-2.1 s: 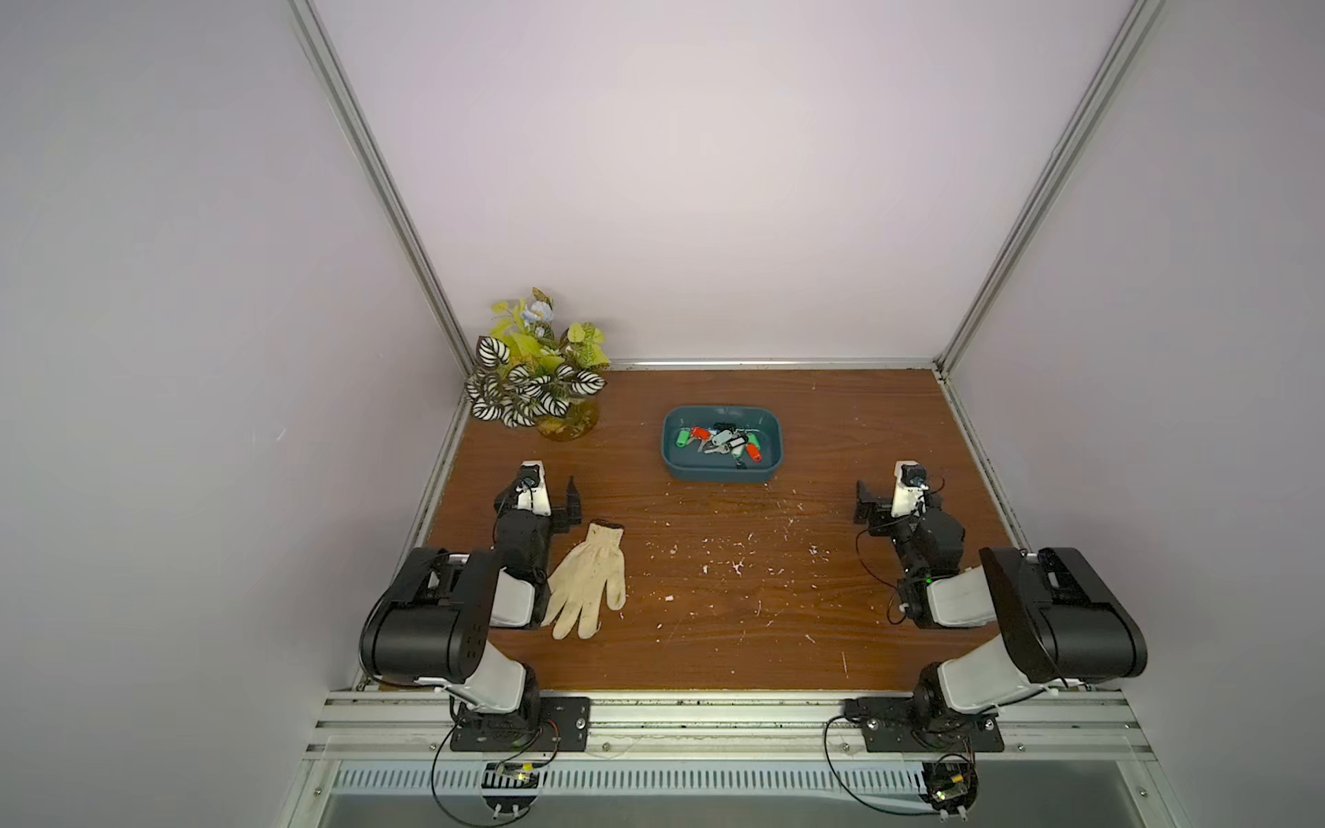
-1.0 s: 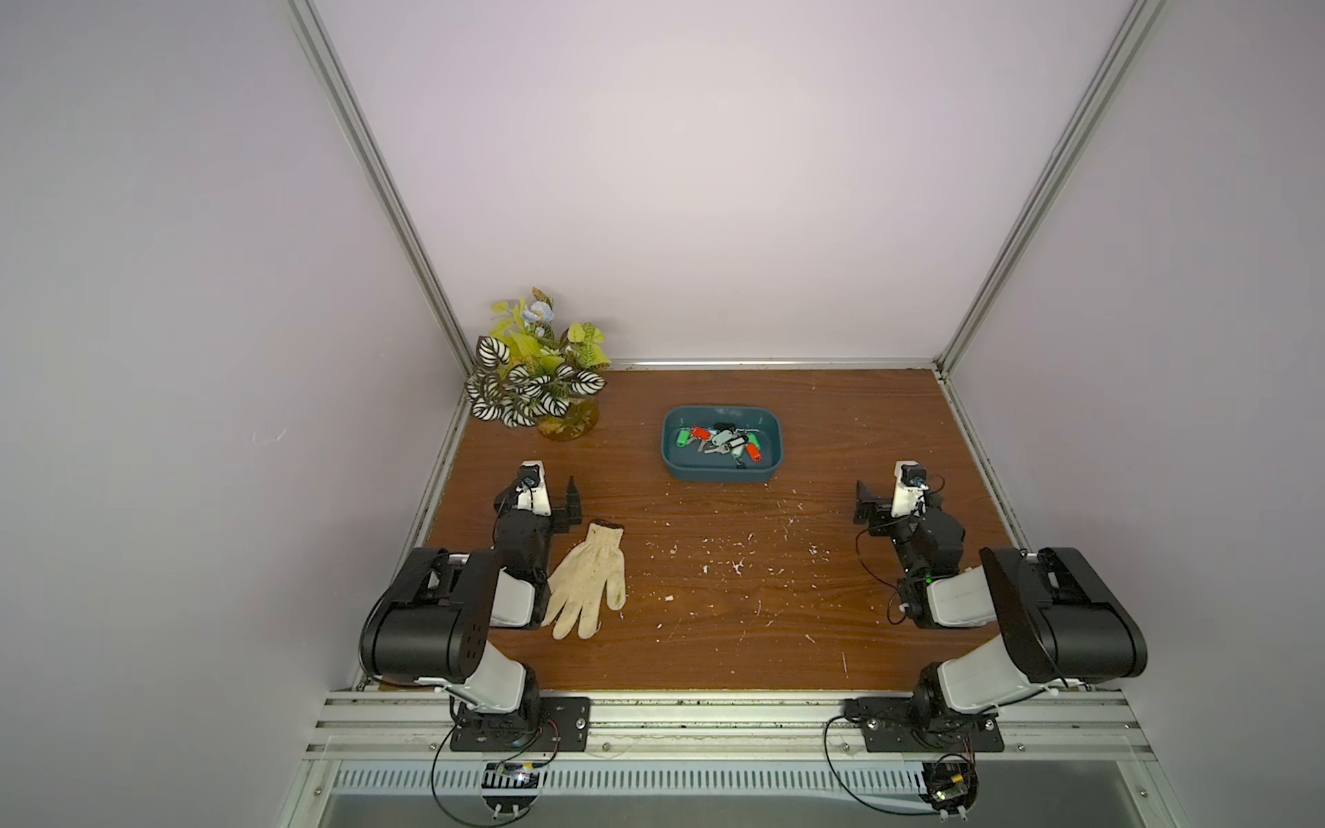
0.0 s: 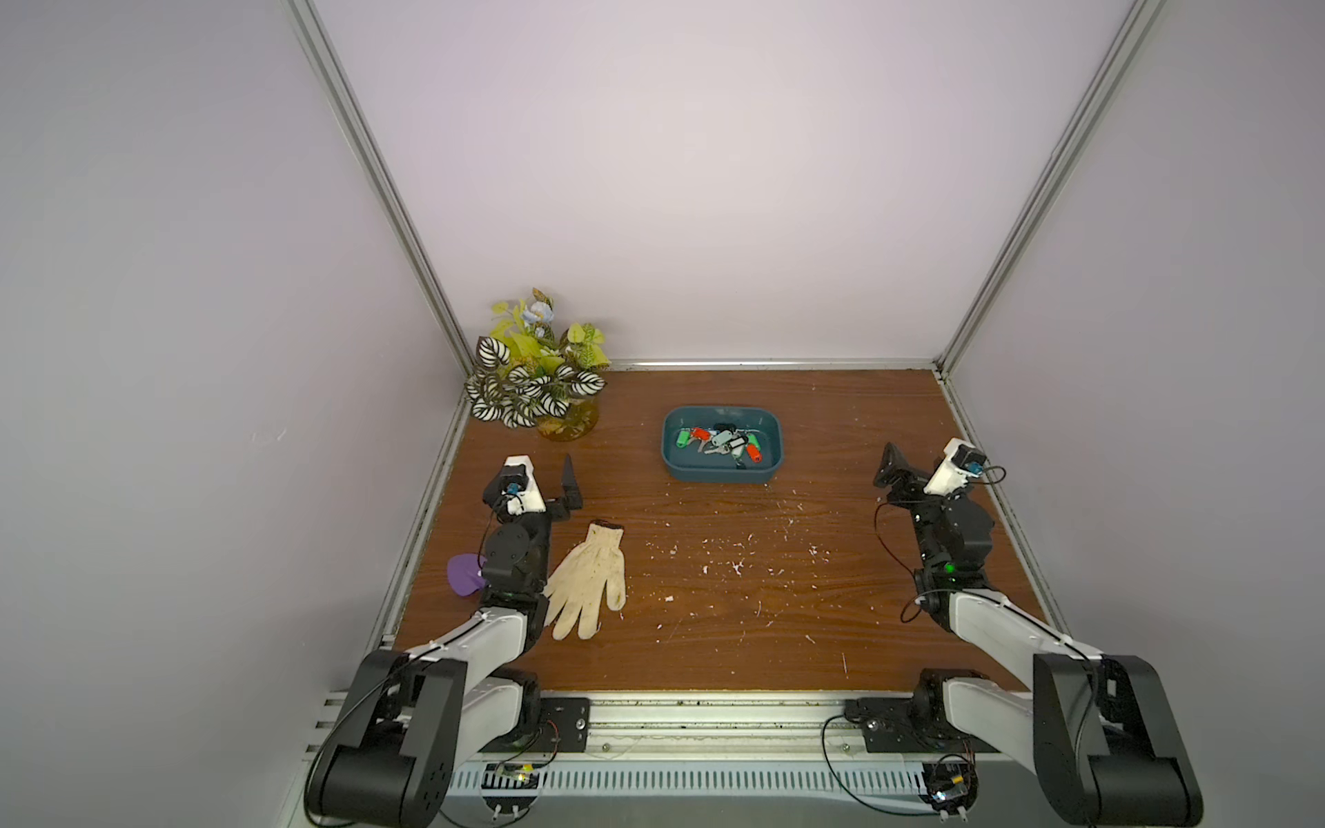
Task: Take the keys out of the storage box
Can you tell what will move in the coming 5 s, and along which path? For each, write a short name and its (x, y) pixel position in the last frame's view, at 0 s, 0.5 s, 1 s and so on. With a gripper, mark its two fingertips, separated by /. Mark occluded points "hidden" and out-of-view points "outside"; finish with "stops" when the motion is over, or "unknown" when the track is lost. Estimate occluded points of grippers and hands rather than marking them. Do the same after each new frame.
key with black tag: (727, 445) (727, 445) (727, 445) (727, 445) (728, 445) (731, 445) (745, 464) (764, 513) (777, 521) stops
robot's left gripper: (513, 460)/(568, 457) (533, 457)/(578, 442) (539, 457)/(585, 443) (543, 460)/(589, 449) (545, 461)/(591, 451) (552, 459)/(597, 450) (586, 443)/(631, 440) (639, 429)/(685, 434) (660, 427)/(706, 431) (682, 399)/(727, 406) (695, 422)/(726, 431)
robot's right gripper: (888, 444)/(935, 458) (776, 400)/(823, 398) (731, 429)/(757, 424) (721, 424)/(737, 421) (731, 425)/(736, 424) (736, 423)/(737, 423) (752, 412)/(753, 412) (768, 515)/(769, 515) (768, 517)/(780, 512) (772, 481)/(816, 466) (791, 469)/(837, 462)

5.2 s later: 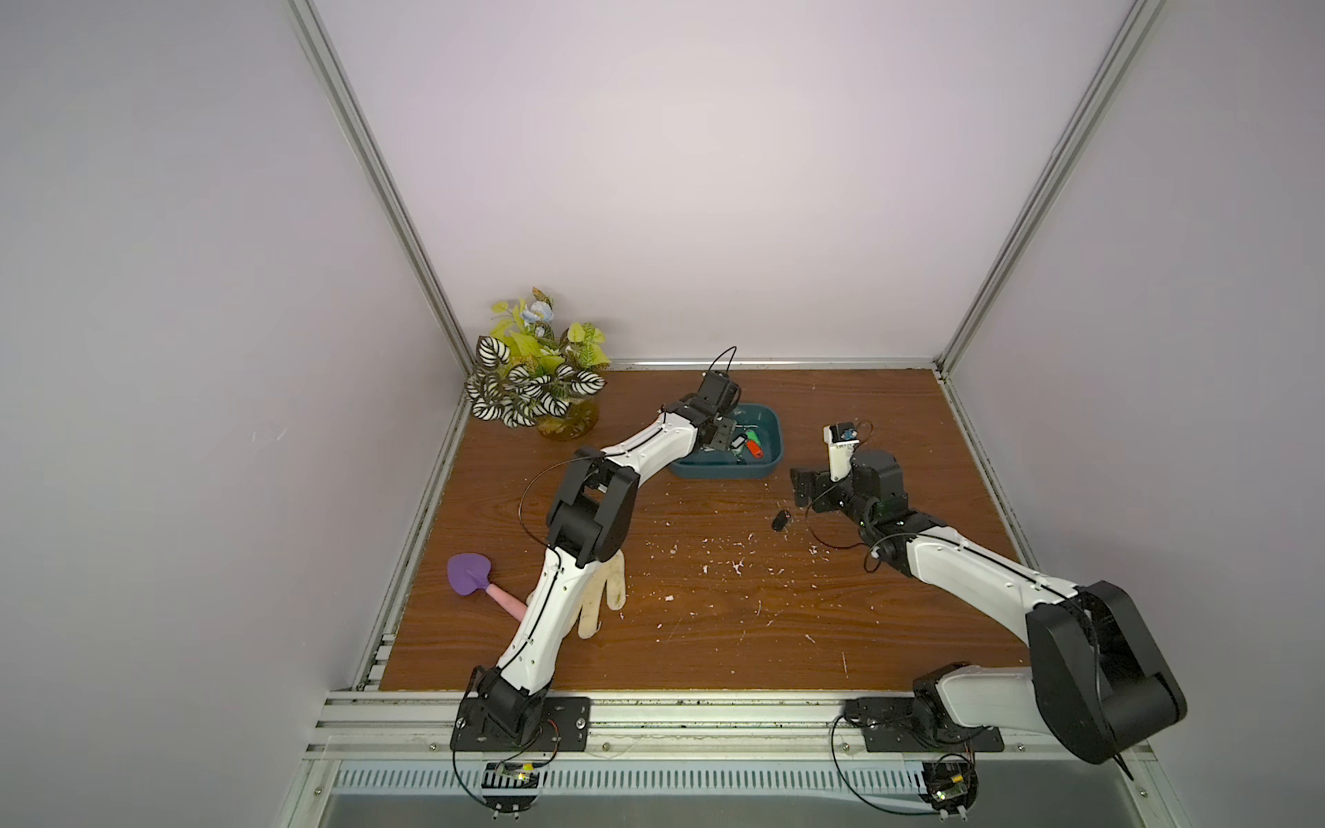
key with pale blue tag: hidden hidden hidden hidden (720, 428) hidden hidden (735, 524) stops
robot's left gripper: (697, 424)/(726, 432) (704, 432)/(723, 437) (716, 428)/(716, 428) (714, 424)/(714, 424) (713, 412)/(713, 412) (729, 464)/(729, 464) (745, 513)/(745, 513) (729, 504)/(746, 508) (670, 434)/(719, 442) (638, 442)/(688, 446) (625, 440)/(676, 444)
robot's right gripper: (792, 471)/(837, 465) (790, 478)/(834, 473) (791, 475)/(835, 470) (789, 476)/(832, 471) (787, 477)/(830, 472) (786, 474)/(829, 469) (786, 475)/(828, 471) (787, 476)/(829, 472) (745, 414)/(773, 408) (728, 430)/(751, 425) (732, 423)/(754, 419)

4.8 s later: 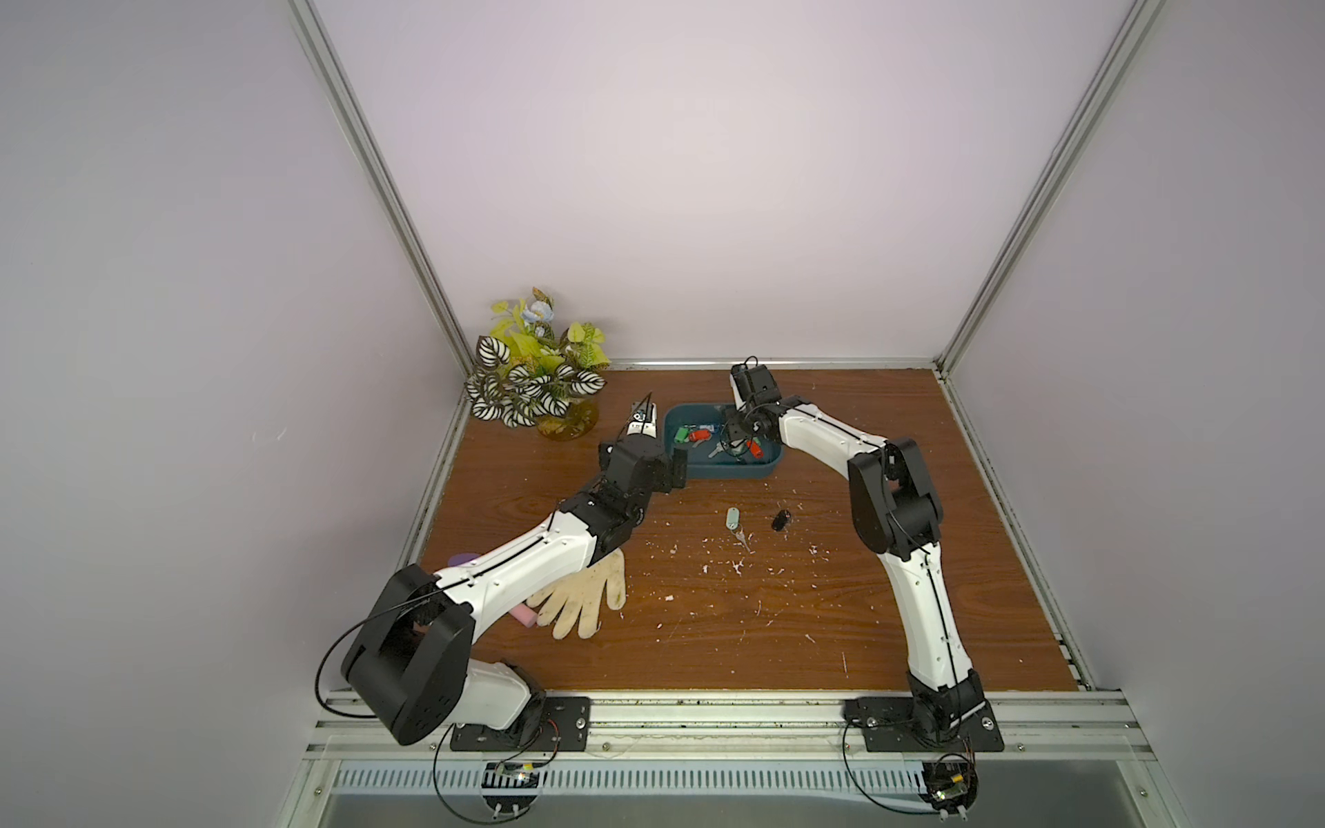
robot's left gripper: (628, 440)/(679, 445) (624, 439)/(675, 443) (624, 439)/(674, 443) (630, 440)/(680, 445) (654, 436)/(702, 442) (671, 433)/(717, 437) (696, 404)/(734, 408) (704, 423)/(726, 426) (712, 425)/(727, 428) (716, 427)/(720, 428) (710, 421)/(710, 421)
robot's right gripper: (730, 422)/(753, 417) (737, 424)/(747, 422) (743, 419)/(743, 418) (760, 412)/(760, 412) (789, 548)/(789, 548) (774, 543)/(787, 540) (780, 492)/(826, 484) (795, 484)/(842, 481) stops

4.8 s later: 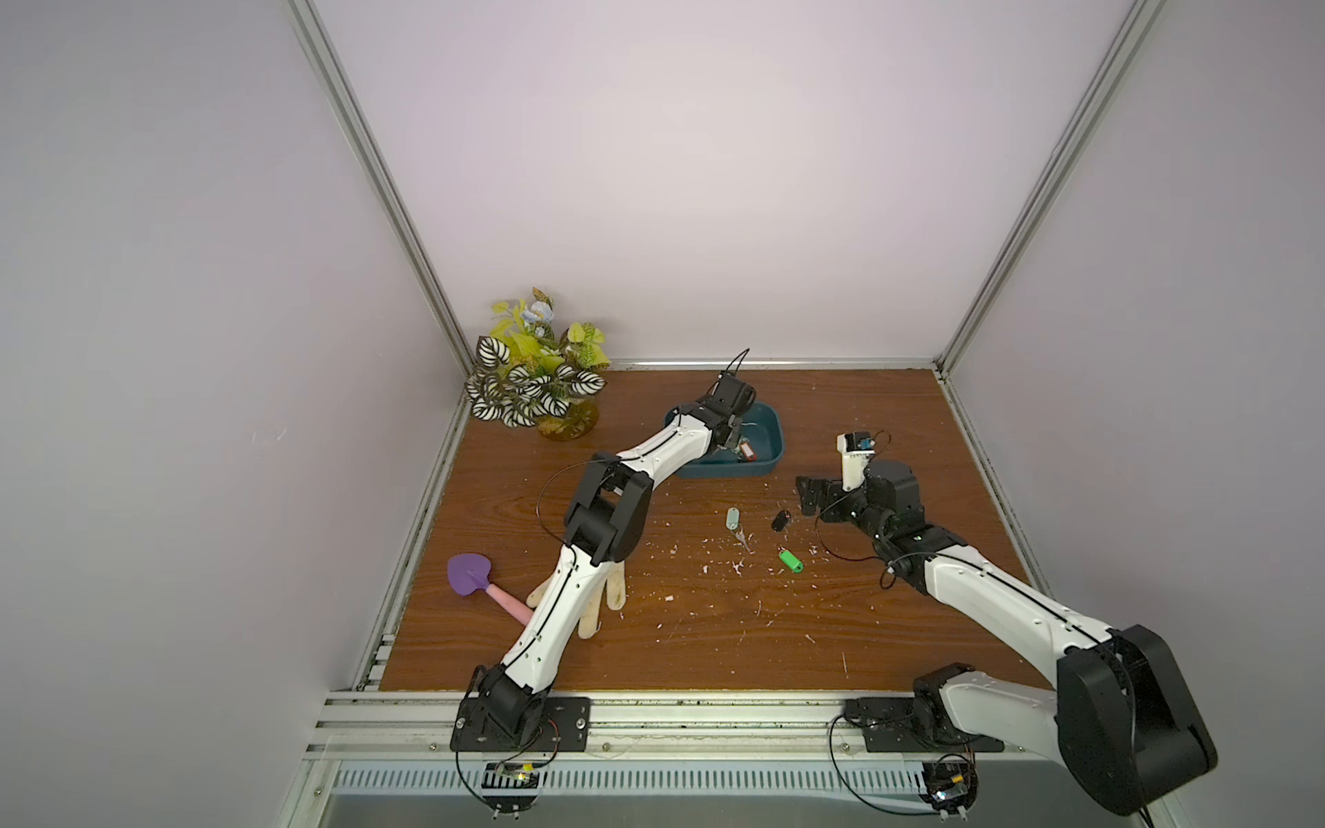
robot's left gripper: (716, 424)/(716, 424) (709, 405)/(709, 405) (699, 469)/(699, 469) (698, 523)/(698, 523) (696, 531)/(696, 531) (705, 519)/(706, 519) (667, 487)/(708, 492) (610, 469)/(657, 465) (603, 469)/(647, 462) stops
robot's right gripper: (799, 479)/(843, 477) (797, 477)/(840, 475) (794, 480)/(836, 476) (793, 486)/(835, 482) (794, 485)/(836, 481) (795, 484)/(838, 480) (783, 481)/(824, 474) (712, 442)/(742, 432) (688, 431)/(708, 423) (693, 428)/(703, 424) (699, 426)/(699, 426)

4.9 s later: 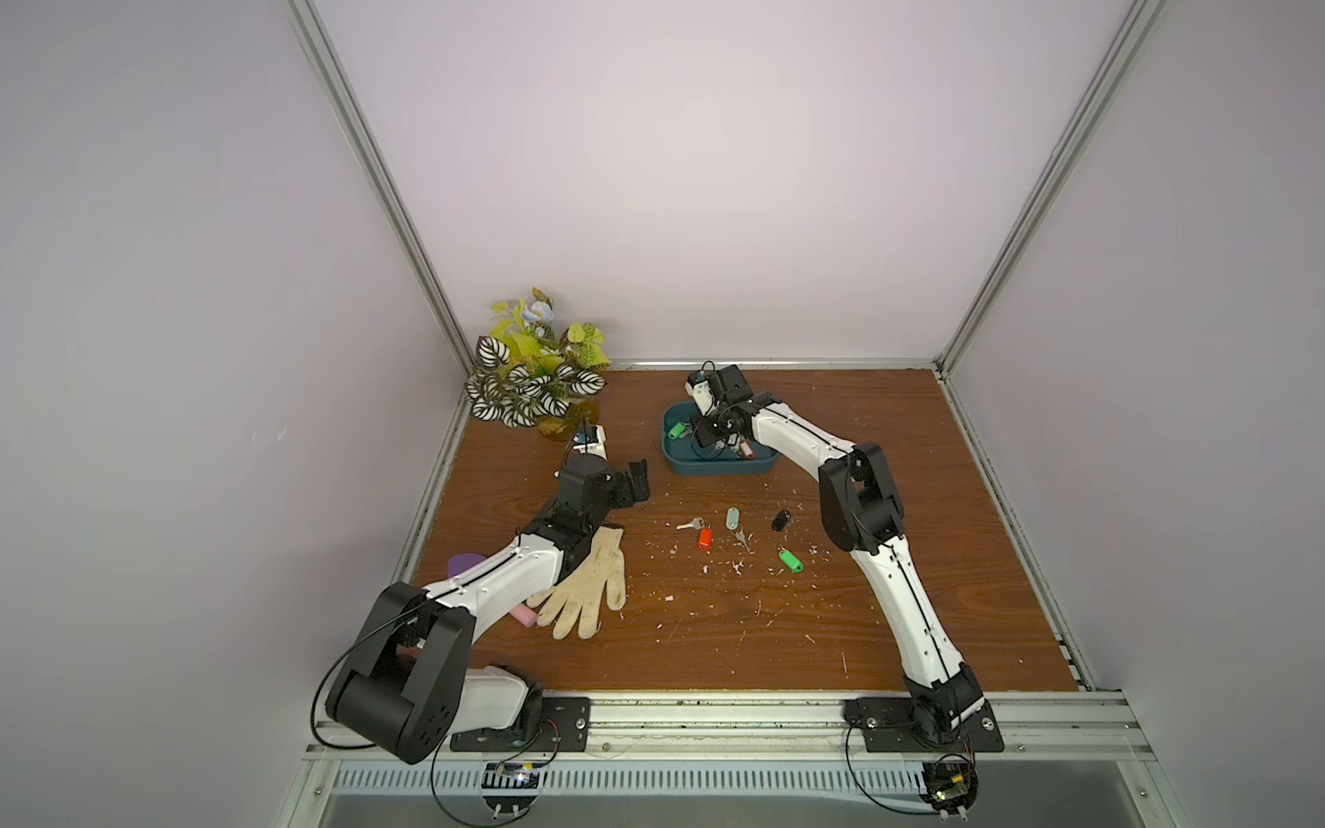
key with blue and white tag: hidden (702, 431) hidden hidden hidden hidden hidden (722, 441) (754, 522) (749, 571) (750, 571)
robot's left gripper: (599, 469)/(644, 462) (597, 466)/(642, 459) (597, 466)/(642, 459) (598, 467)/(643, 460) (597, 467)/(642, 460) (597, 468)/(642, 461) (597, 468)/(642, 461) (603, 468)/(647, 462) (616, 465)/(659, 461) (631, 453)/(676, 451) (657, 441)/(702, 442)
robot's right gripper: (699, 427)/(699, 427) (699, 404)/(700, 404) (690, 417)/(705, 410) (688, 428)/(705, 419) (689, 432)/(709, 422) (703, 422)/(706, 421) (704, 421)/(706, 421) (713, 401)/(714, 401) (758, 549)/(760, 548) (750, 574)/(752, 573) (742, 563)/(769, 546)

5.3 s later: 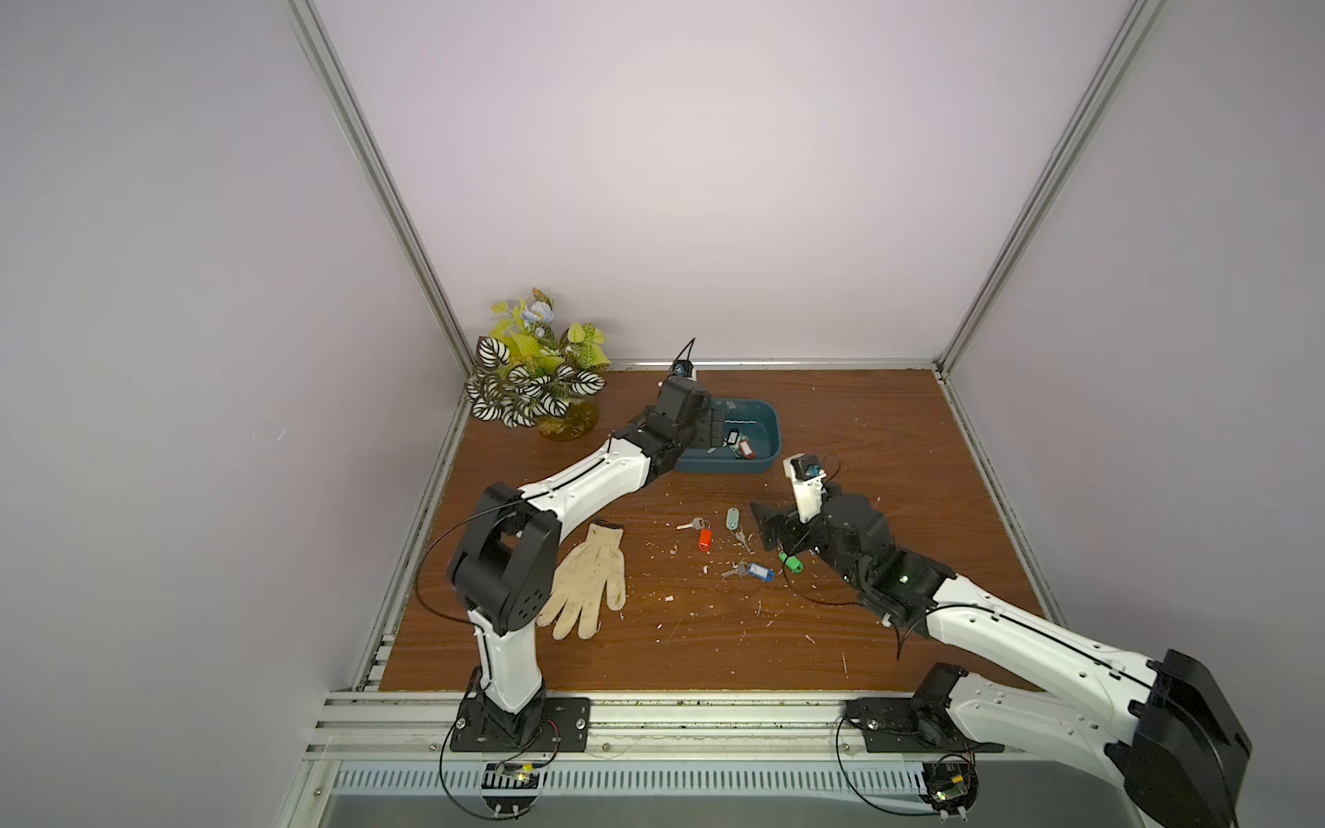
robot's left gripper: (674, 416)/(720, 417) (687, 419)/(721, 423) (685, 416)/(707, 418) (684, 422)/(699, 423) (692, 421)/(692, 421) (709, 420)/(709, 420) (708, 413)/(708, 413) (721, 539)/(721, 539) (703, 571)/(705, 572) (684, 549)/(712, 556) (624, 473)/(672, 468)
robot's right gripper: (753, 504)/(799, 485) (772, 485)/(818, 473) (772, 487)/(814, 475) (772, 489)/(809, 478) (773, 489)/(809, 479) (774, 488)/(810, 478) (774, 485)/(810, 475) (777, 488)/(819, 479) (779, 487)/(823, 478) (779, 488)/(822, 479) (737, 487)/(773, 465)

